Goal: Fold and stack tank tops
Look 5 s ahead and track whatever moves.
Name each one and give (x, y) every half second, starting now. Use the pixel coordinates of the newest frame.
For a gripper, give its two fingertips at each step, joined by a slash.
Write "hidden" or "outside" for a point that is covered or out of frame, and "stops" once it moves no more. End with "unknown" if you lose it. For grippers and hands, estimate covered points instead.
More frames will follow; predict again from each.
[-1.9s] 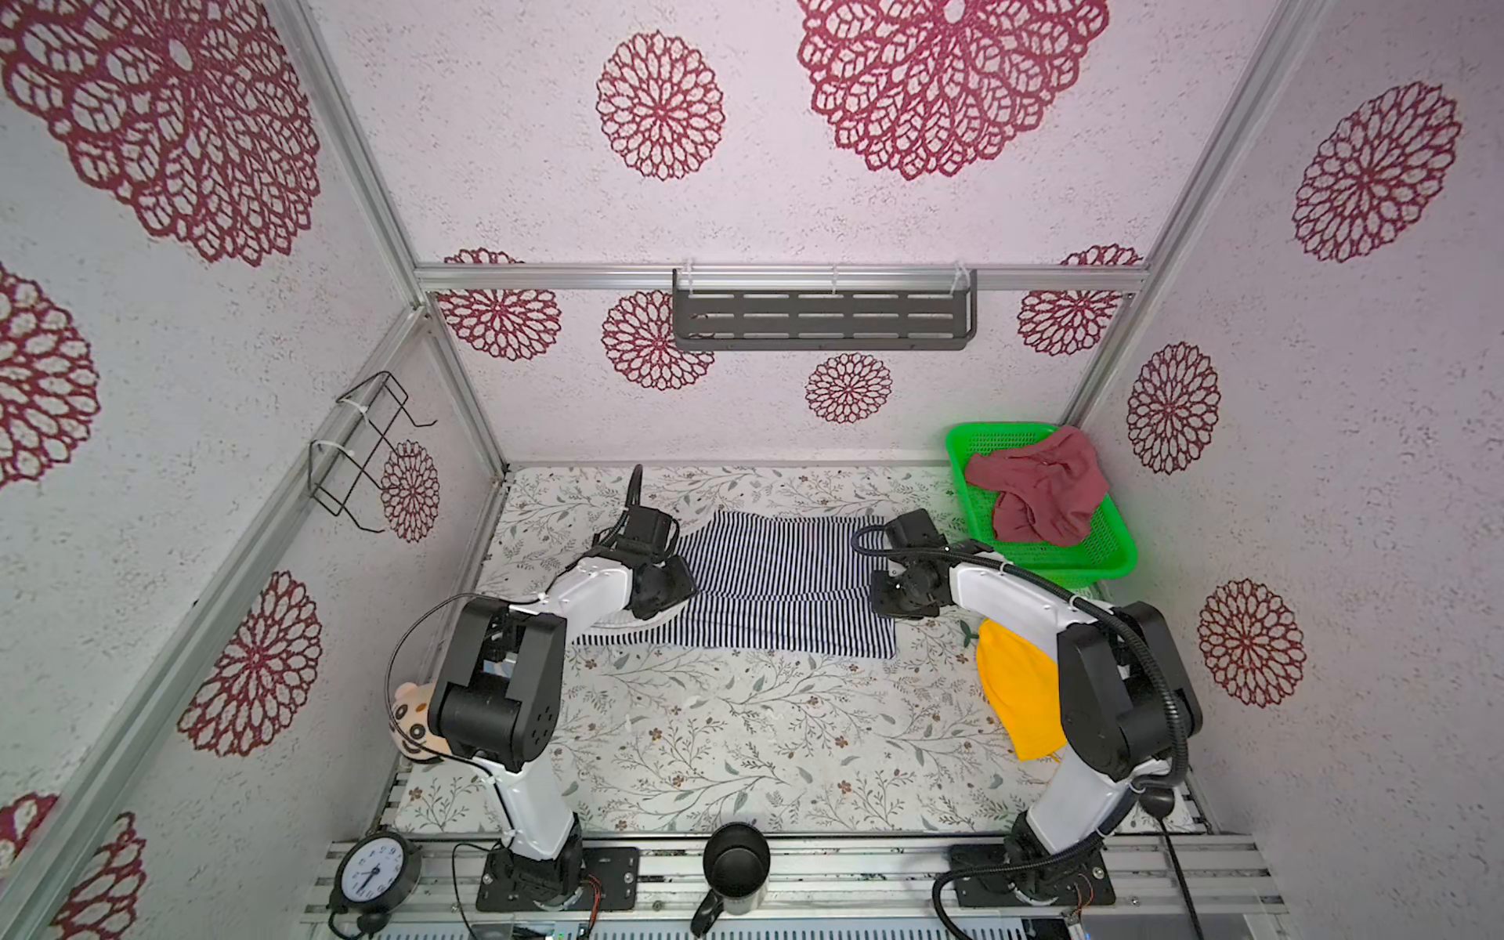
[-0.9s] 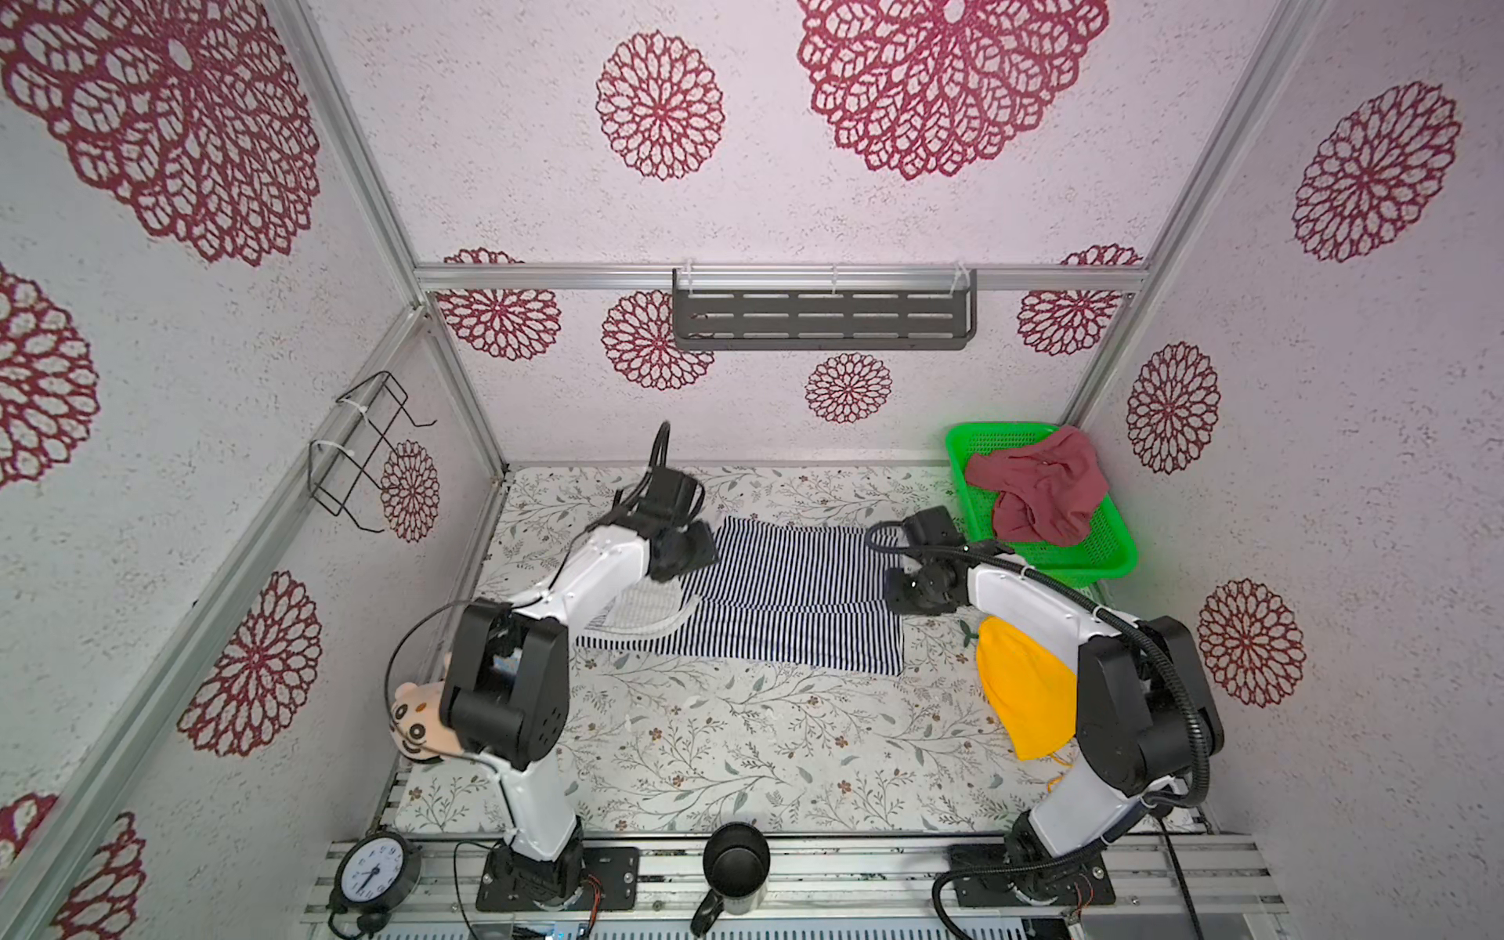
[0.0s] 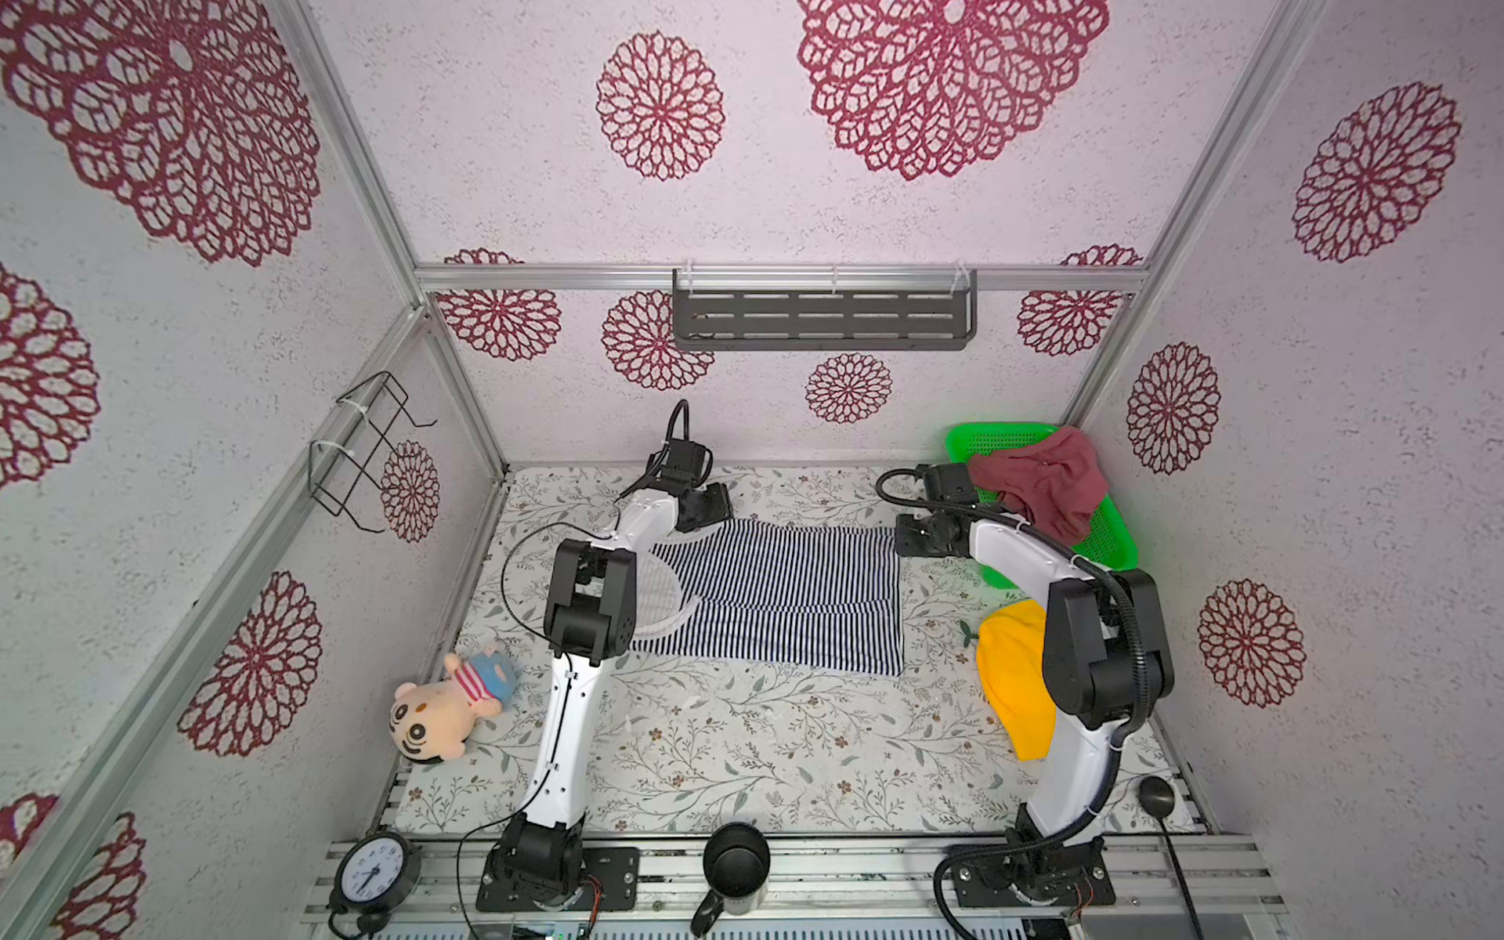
robot's left gripper: (707, 516)/(733, 508) (720, 518)/(735, 513) (730, 519)/(731, 518) (730, 514)/(731, 514) (730, 509)/(731, 509) (723, 516)/(724, 516) (716, 547)/(716, 546) (712, 559)/(713, 558) (716, 484)/(717, 484) (717, 504)/(717, 504) (715, 505)/(716, 505)
robot's right gripper: (899, 539)/(915, 539) (900, 536)/(920, 538) (889, 529)/(911, 530) (893, 534)/(894, 534) (893, 530)/(894, 530) (893, 528)/(893, 528) (893, 556)/(893, 556) (895, 563)/(896, 562) (894, 513)/(900, 510) (894, 486)/(911, 482) (875, 510)/(892, 507)

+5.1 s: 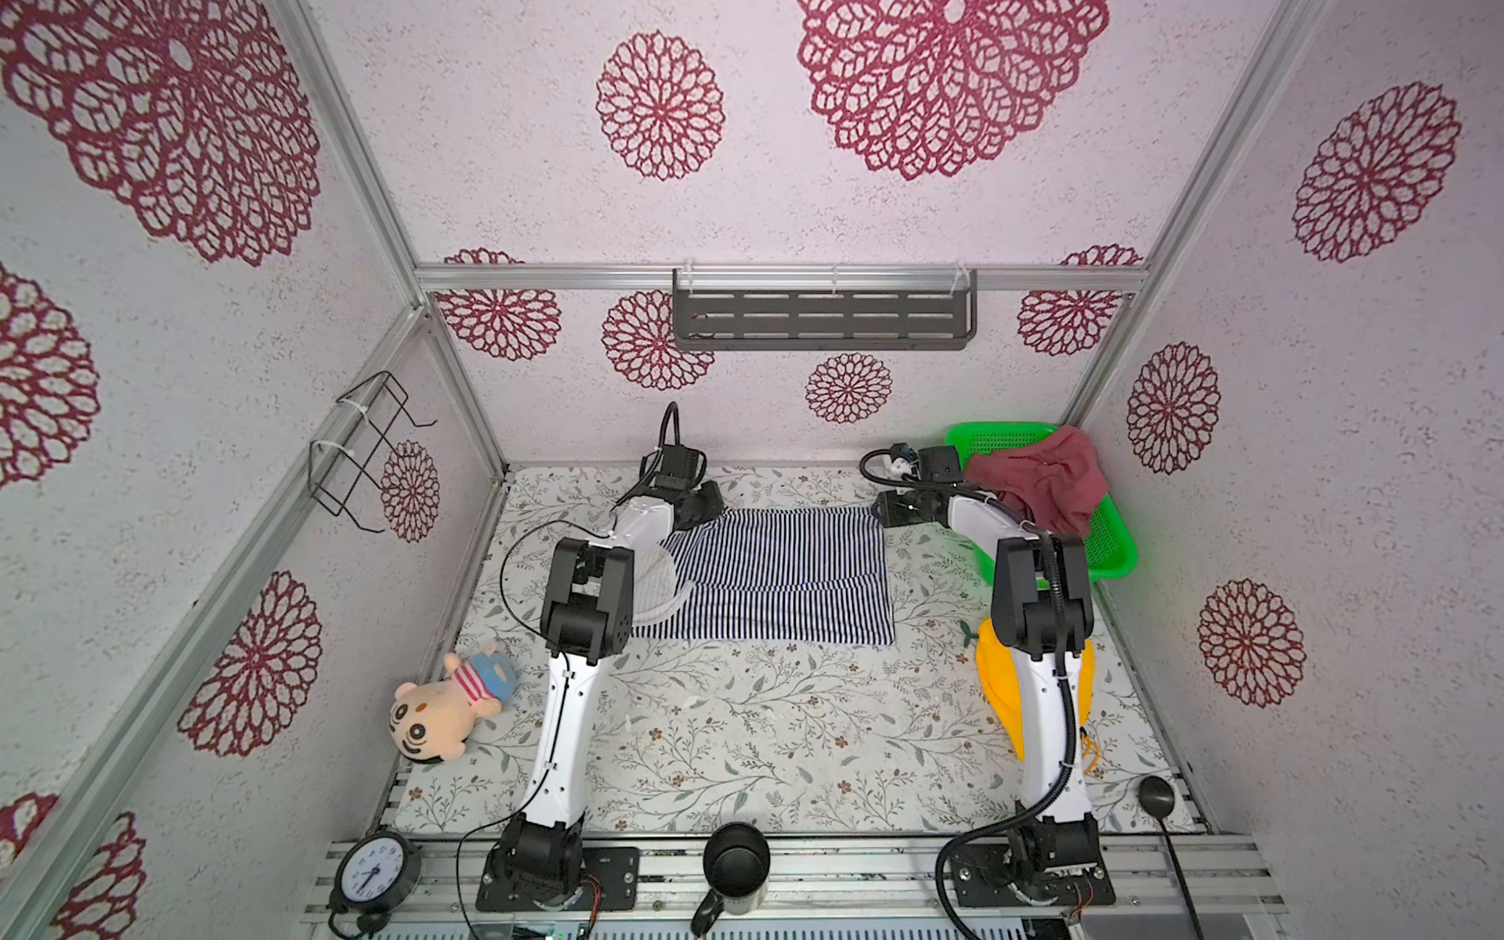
robot's left gripper: (715, 505)/(716, 505) (714, 510)/(716, 510) (715, 513)/(716, 513) (715, 508)/(716, 508) (712, 496)/(713, 496) (702, 516)/(703, 515) (701, 563)/(703, 563) (669, 544)/(691, 537) (690, 551)/(705, 545) (681, 565)/(693, 558) (676, 562)/(687, 553)
robot's right gripper: (873, 508)/(891, 506) (868, 510)/(884, 509) (871, 509)/(872, 509) (867, 509)/(867, 509) (868, 496)/(868, 495) (879, 509)/(879, 509) (879, 547)/(883, 543) (882, 544)/(906, 533) (860, 559)/(881, 561) (856, 566)/(874, 569) (878, 545)/(896, 549)

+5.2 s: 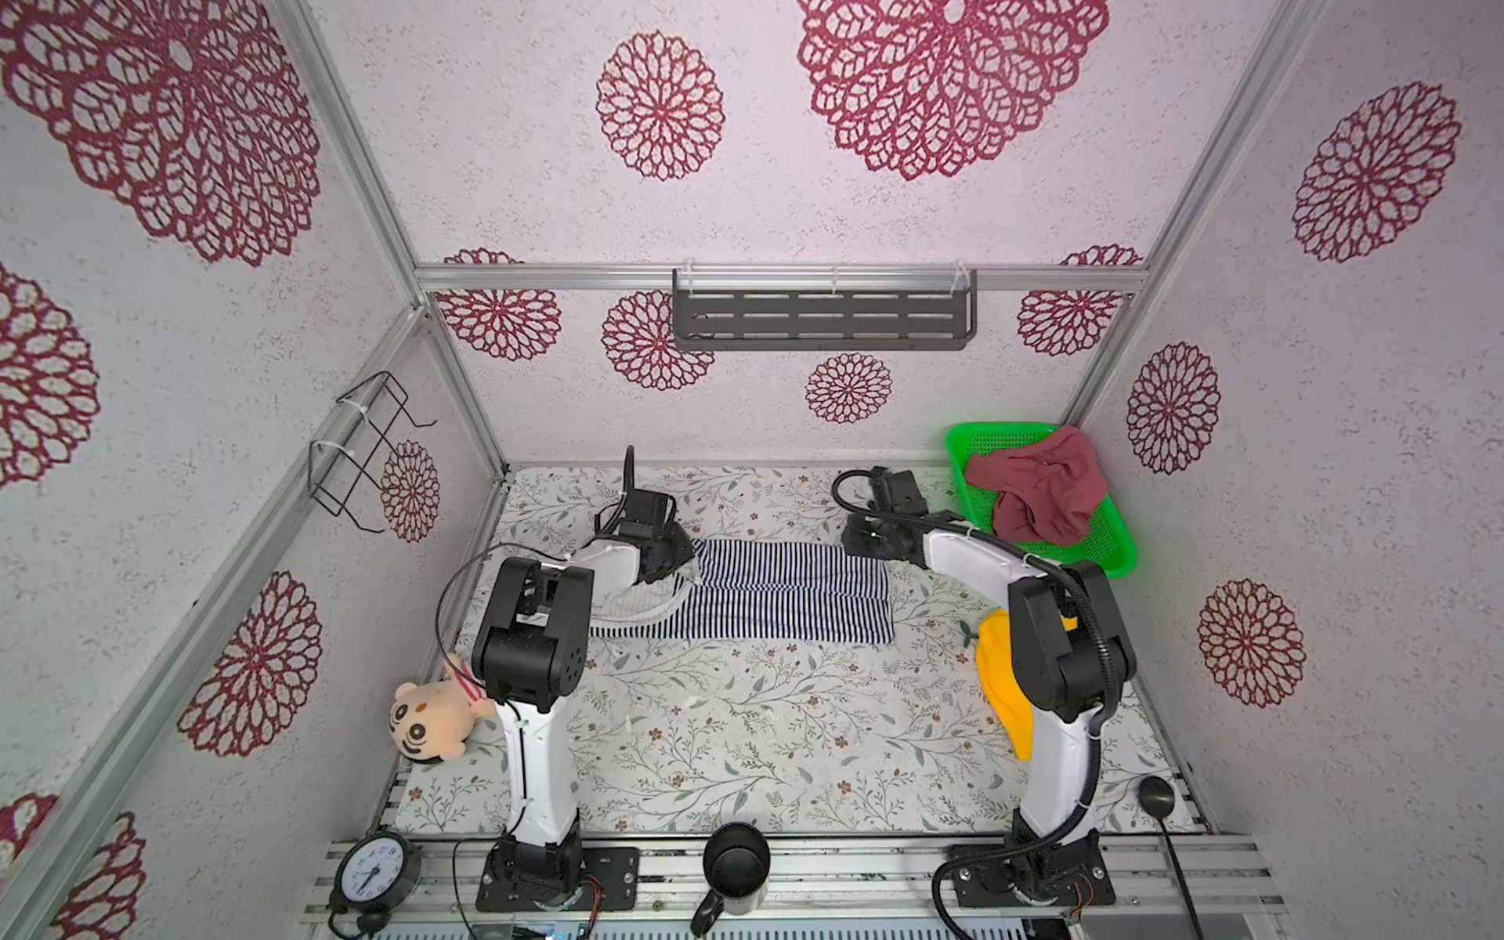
robot's left gripper: (675, 555)/(688, 546) (687, 543)/(701, 534) (661, 544)/(675, 535) (648, 519)/(657, 512) (640, 526)/(647, 519) (627, 529)/(647, 511) (717, 546)/(733, 538) (716, 586)/(729, 578) (716, 581)/(732, 570) (702, 574)/(736, 560) (629, 607)/(662, 584)
robot's right gripper: (843, 537)/(861, 539) (855, 561)/(871, 564) (874, 563)/(889, 567) (874, 563)/(889, 567) (877, 566)/(892, 570) (877, 568)/(899, 574) (879, 557)/(899, 561) (875, 554)/(890, 556) (900, 568)/(912, 570) (904, 634)/(922, 636) (879, 580)/(903, 578)

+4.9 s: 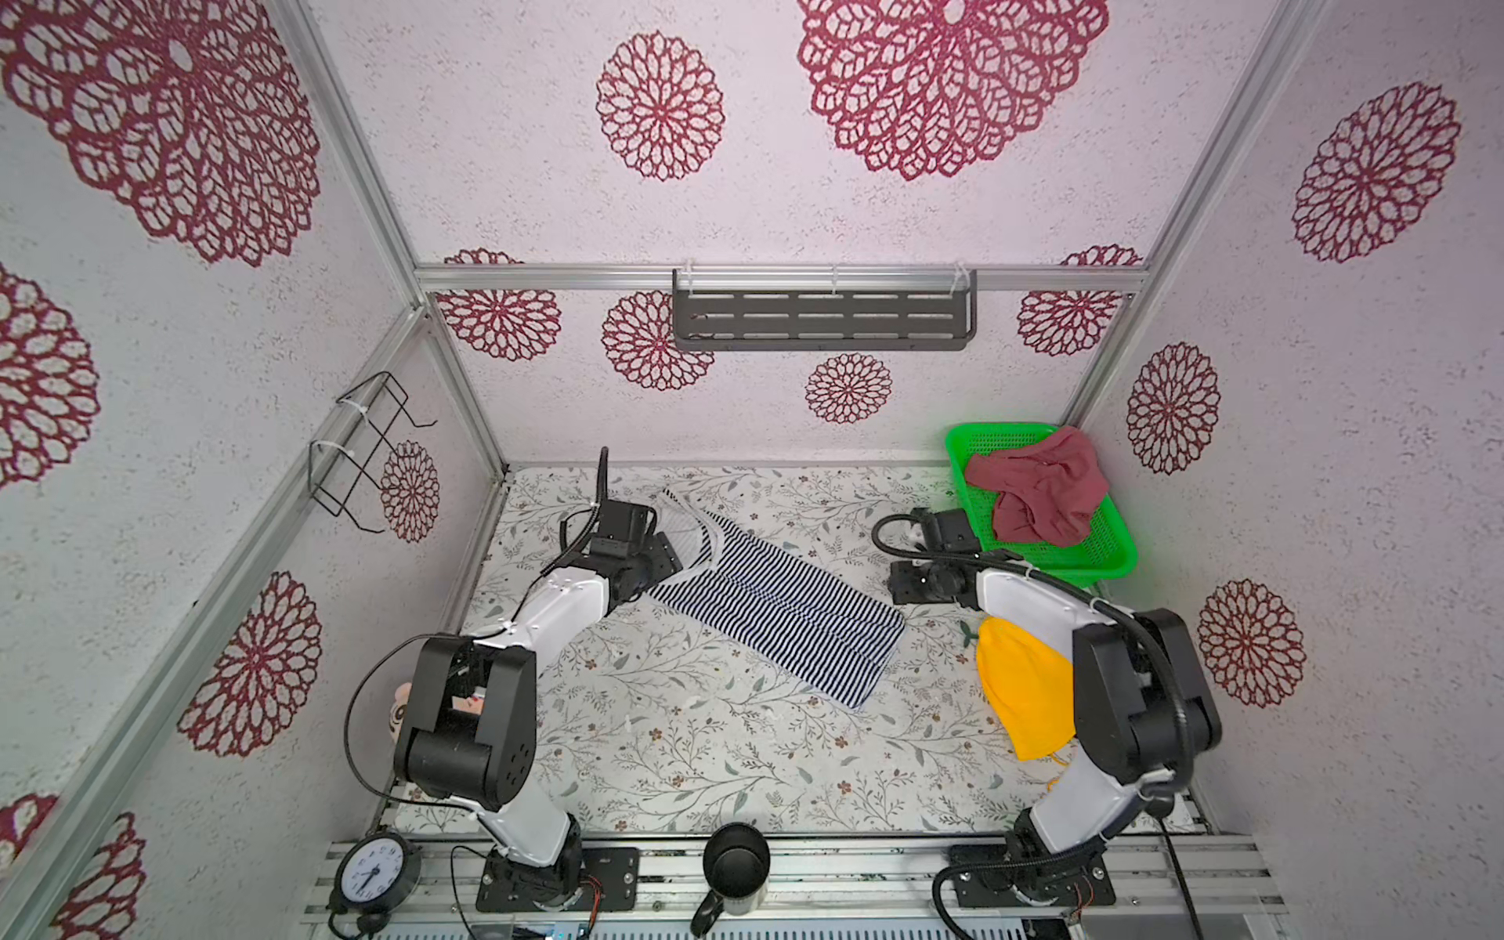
robot's left gripper: (637, 577)/(673, 556) (631, 596)/(660, 570) (636, 560)/(662, 536) (672, 535)/(698, 514) (671, 547)/(707, 526) (683, 537)/(712, 517) (730, 514)/(759, 496) (691, 551)/(735, 533) (672, 701)/(703, 686) (708, 744)/(728, 732) (741, 742)/(745, 739)
robot's right gripper: (889, 586)/(918, 585) (871, 596)/(888, 593) (887, 621)/(896, 620) (872, 690)/(881, 690) (866, 674)/(892, 676) (862, 691)/(873, 692) (841, 728)/(851, 729) (836, 706)/(877, 712) (849, 732)/(872, 737) (837, 728)/(858, 733) (837, 737)/(846, 740)

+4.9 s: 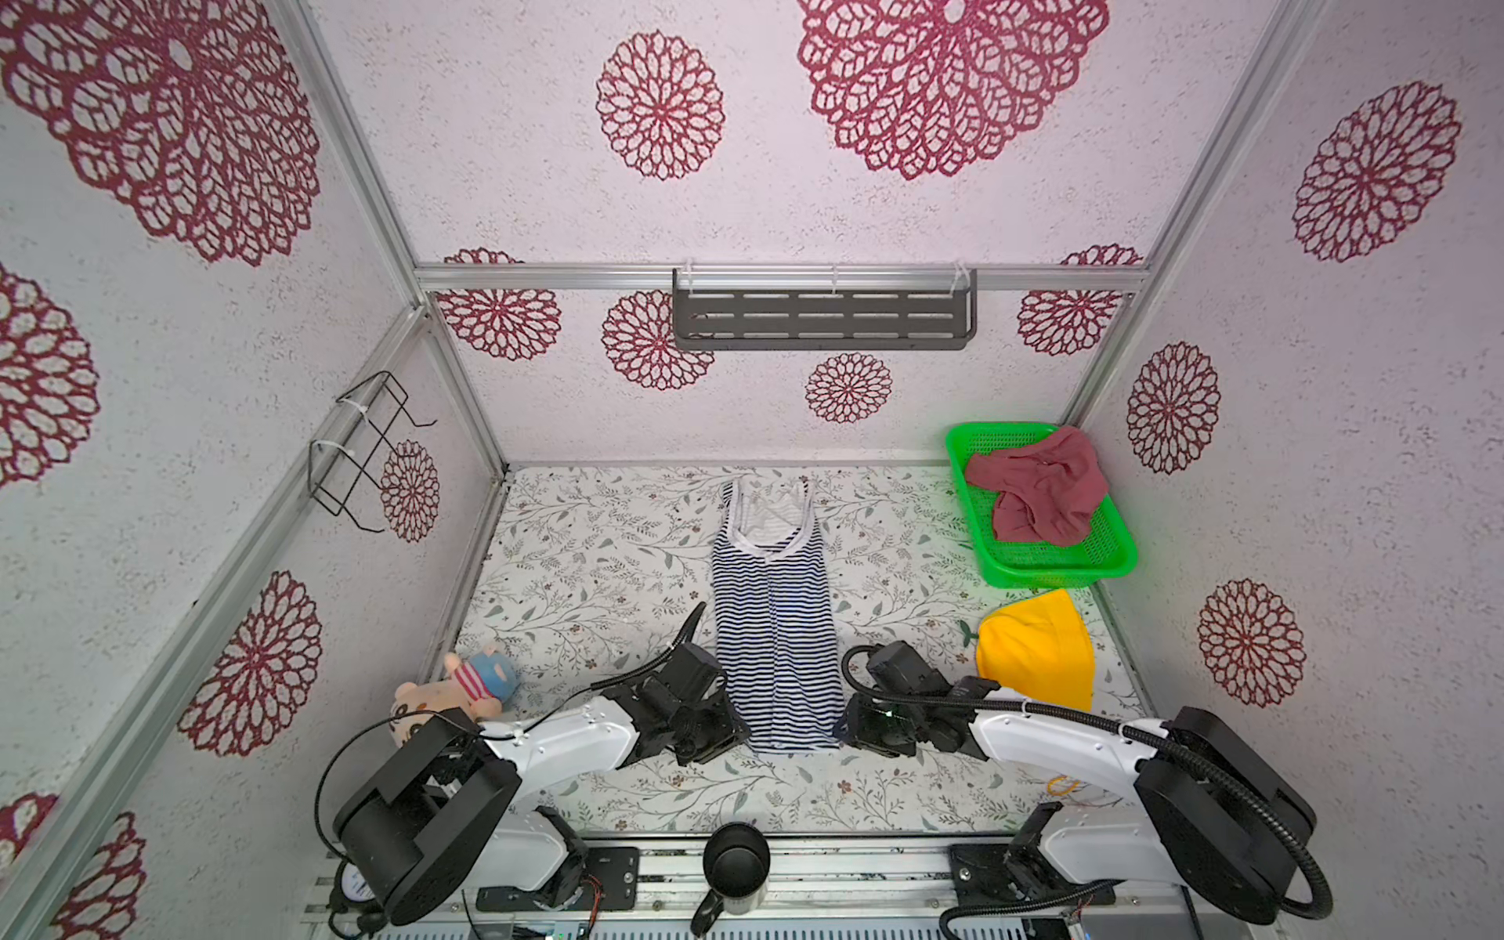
striped tank top: (775, 627) (768, 637) (768, 637) (768, 637) (768, 621) (767, 598) (766, 583) stops
robot's left gripper: (735, 744)/(749, 736) (723, 745)/(729, 742) (693, 770)/(728, 752) (702, 769)/(708, 767) (712, 737)/(713, 737) (718, 662)/(719, 662) (721, 593)/(722, 592) (700, 572)/(731, 552) (701, 559)/(726, 544) (710, 571)/(723, 564) (720, 559)/(720, 559)
robot's right gripper: (834, 735)/(852, 740) (849, 731)/(850, 731) (824, 749)/(849, 755) (805, 757)/(816, 760) (818, 724)/(823, 725) (818, 661)/(823, 661) (815, 599)/(820, 600) (808, 555)/(834, 560) (807, 563)/(830, 563) (797, 573)/(821, 570) (805, 557)/(806, 557)

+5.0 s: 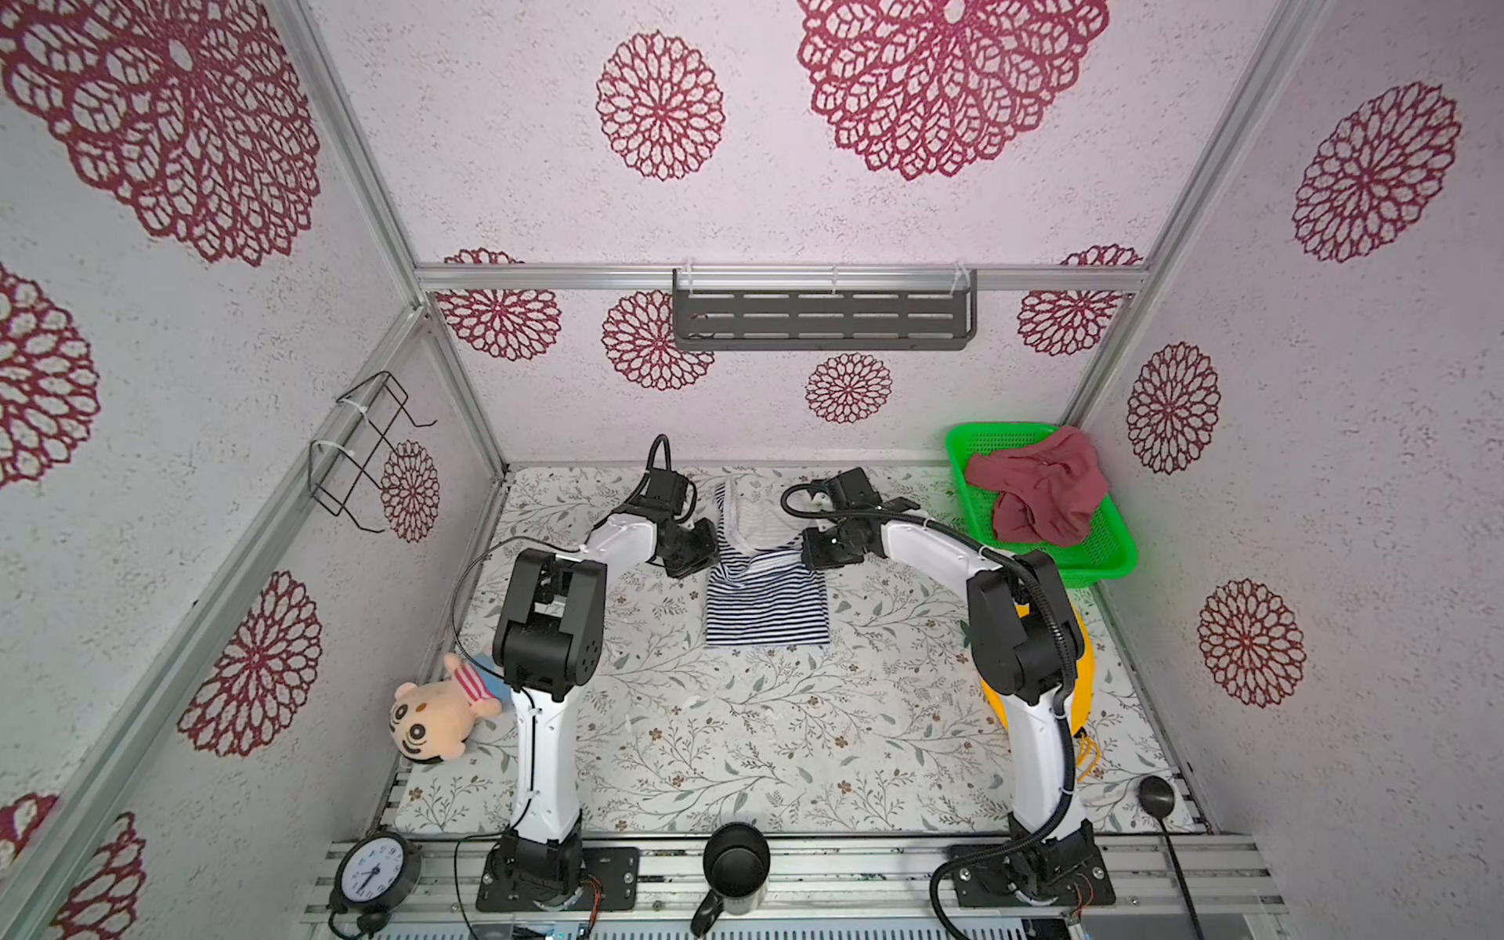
striped tank top: (766, 571) (773, 564) (773, 564) (773, 564) (774, 562) (775, 561) (777, 566) (782, 598) (785, 618) stops
robot's left gripper: (720, 559)/(720, 559) (714, 550)/(714, 550) (696, 562)/(710, 551) (734, 575)/(749, 564) (716, 550)/(734, 536) (744, 574)/(767, 561) (744, 603)/(768, 590) (728, 639)/(769, 623) (706, 703)/(736, 688) (718, 699)/(742, 685) (729, 691)/(730, 691)
robot's right gripper: (805, 557)/(806, 557) (811, 545)/(828, 546) (821, 551)/(841, 552) (802, 566)/(811, 566) (795, 539)/(808, 541) (803, 582)/(826, 583) (813, 612)/(829, 611) (826, 667)/(864, 667) (841, 696)/(862, 703) (837, 689)/(856, 697) (844, 694)/(844, 694)

